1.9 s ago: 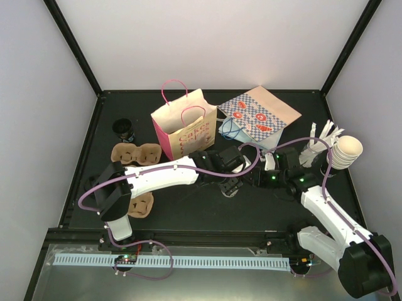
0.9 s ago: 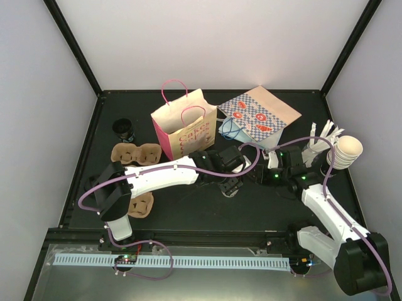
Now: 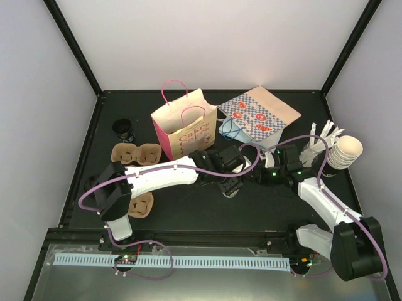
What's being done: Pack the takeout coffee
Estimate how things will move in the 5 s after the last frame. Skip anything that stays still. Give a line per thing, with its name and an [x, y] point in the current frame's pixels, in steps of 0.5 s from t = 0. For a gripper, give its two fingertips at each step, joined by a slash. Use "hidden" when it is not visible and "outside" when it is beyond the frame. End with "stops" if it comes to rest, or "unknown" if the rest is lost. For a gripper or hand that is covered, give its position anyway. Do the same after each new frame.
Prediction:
white coffee cup with black lid: [230, 186] [229, 186] [228, 186] [227, 187] [223, 188] [221, 189] stops
robot's left gripper: [225, 172]/[237, 188] [224, 172]/[236, 188] [224, 172]/[235, 187] [224, 172]/[235, 187] [216, 177]/[227, 192] [216, 177]/[227, 193] [216, 177]/[227, 193] [216, 177]/[227, 193] [214, 176]/[229, 195] [216, 171]/[232, 191] [192, 163]/[211, 177]
robot's right gripper: [241, 175]/[247, 177] [239, 176]/[244, 177] [239, 176]/[242, 177] [238, 175]/[242, 177] [231, 180]/[236, 181] [231, 181]/[237, 181] [234, 177]/[240, 178] [231, 180]/[239, 180] [230, 182]/[238, 182] [230, 180]/[238, 179] [227, 177]/[241, 173]

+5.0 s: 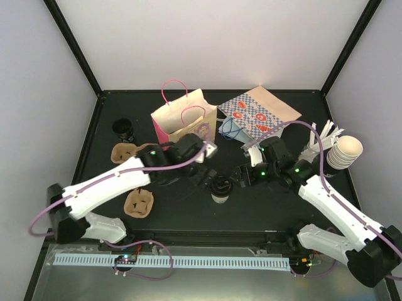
robot's left gripper: [195, 162]/[215, 178] [178, 175]/[195, 181] [185, 180]/[199, 182] [191, 179]/[203, 180] [192, 179]/[204, 180] [196, 182]/[207, 182] [199, 182]/[209, 182] [202, 183]/[211, 183] [201, 186]/[210, 185] [201, 191]/[210, 189] [205, 200]/[212, 200]
robot's right gripper: [228, 177]/[241, 173] [214, 186]/[234, 175] [213, 189]/[233, 178] [212, 190]/[230, 179] [213, 191]/[230, 180] [214, 193]/[228, 182] stops

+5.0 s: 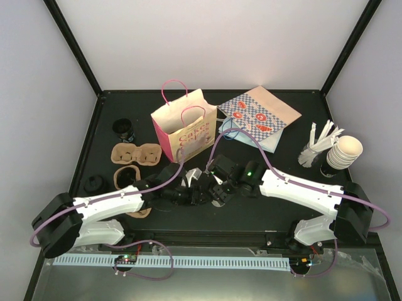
white coffee cup with black lid: [218, 193] [216, 193] [215, 193] [214, 194] [211, 197] [207, 199] [205, 201] [205, 201] [205, 201] [213, 197] [226, 182]
robot's left gripper: [205, 201]/[212, 200] [204, 210]/[211, 210] [199, 200]/[206, 199] [189, 186]/[196, 184] [187, 186]/[193, 184] [189, 193]/[195, 191] [193, 193]/[198, 191] [196, 191]/[201, 189] [197, 190]/[202, 189] [173, 176]/[185, 175] [145, 139]/[163, 139]
robot's right gripper: [213, 195]/[226, 184] [211, 194]/[224, 183] [210, 194]/[223, 182] [209, 197]/[220, 184] [203, 205]/[212, 190] [203, 206]/[211, 190] [202, 206]/[211, 191] [203, 206]/[211, 191] [203, 206]/[212, 191] [208, 201]/[219, 187] [223, 180]/[238, 170]

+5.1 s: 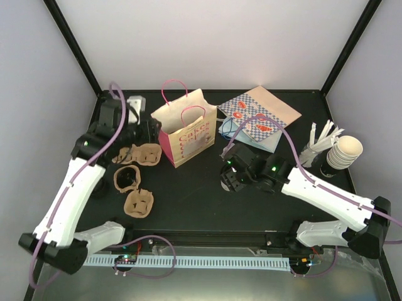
white coffee cup with black lid: [230, 177] [234, 175] [235, 171] [237, 166] [245, 155] [249, 141] [239, 143] [223, 160] [216, 184] [217, 186] [221, 182]
cream and pink paper bag: [185, 129] [185, 129] [184, 128] [184, 127] [188, 128] [197, 143] [202, 153] [205, 159] [209, 171] [211, 175] [212, 177]
second black-lidded cup: hidden hidden hidden hidden [178, 140] [183, 154] [188, 162] [191, 165] [194, 168] [195, 170] [196, 172]
brown pulp cup carrier: hidden hidden hidden hidden [188, 135] [196, 149] [201, 158] [203, 161] [206, 164] [208, 166] [208, 169]
robot's left gripper: [142, 124]/[160, 125] [142, 104]/[163, 109] [151, 98]/[167, 106] [162, 104]/[168, 106] [172, 109]/[173, 109] [183, 124]/[183, 124] [191, 132]/[191, 132] [195, 135]/[195, 135] [200, 148]/[200, 149] [199, 161]/[199, 161] [200, 162]/[200, 163]
robot's right gripper: [225, 178]/[240, 169] [231, 176]/[246, 166] [231, 176]/[245, 167] [232, 168]/[247, 158] [242, 157]/[259, 148] [253, 144]/[272, 133] [239, 143]/[254, 130] [225, 165]/[238, 151] [217, 192]/[227, 174] [216, 184]/[229, 167] [215, 184]/[229, 168]

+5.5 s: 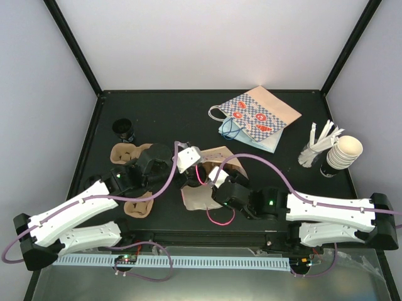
white coffee cup with black lid: [225, 177] [223, 177] [221, 176] [226, 176] [234, 174] [235, 176] [235, 176] [233, 176] [231, 175] stops
cream and pink paper bag: [213, 179] [212, 177] [212, 177] [216, 179] [217, 177] [216, 175] [213, 174] [212, 174] stops
robot's left gripper: [200, 163]/[200, 163] [202, 162]/[202, 162] [200, 160]/[201, 161] [203, 164]/[203, 165] [204, 167]/[205, 168] [198, 155]/[208, 172] [165, 121]/[187, 129] [172, 131]/[190, 131] [185, 137]/[199, 135] [193, 144]/[204, 142] [200, 146]/[210, 144]
robot's right gripper: [214, 187]/[227, 173] [219, 183]/[234, 169] [217, 187]/[231, 172] [217, 184]/[231, 171] [217, 178]/[233, 168] [218, 180]/[234, 171] [216, 179]/[232, 169] [215, 179]/[230, 169] [214, 179]/[229, 169] stops

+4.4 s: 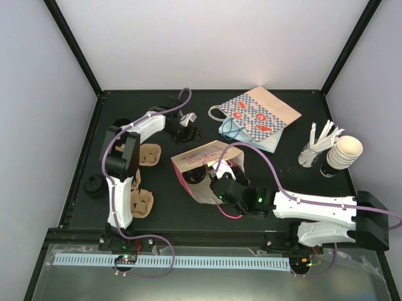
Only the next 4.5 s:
cream and pink paper bag: [209, 171] [209, 173] [209, 178] [211, 179] [211, 180] [209, 181] [211, 182] [212, 182] [212, 181] [215, 177]
second black-lidded cup: [194, 172] [193, 173] [193, 177] [195, 177] [195, 178] [194, 180] [197, 182] stops
robot's left gripper: [192, 143]/[203, 141] [199, 145]/[209, 143] [202, 152]/[211, 150] [203, 155]/[211, 154] [205, 156]/[213, 155] [207, 157]/[215, 156] [198, 141]/[212, 144] [177, 126]/[194, 135] [194, 147]/[206, 168] [197, 153]/[207, 176]
robot's right gripper: [214, 179]/[229, 168] [213, 179]/[228, 169] [209, 188]/[224, 176] [213, 188]/[228, 177] [214, 184]/[229, 174] [209, 187]/[224, 176] [217, 184]/[232, 173] [216, 183]/[231, 170] [216, 181]/[231, 168] [217, 176]/[233, 164]

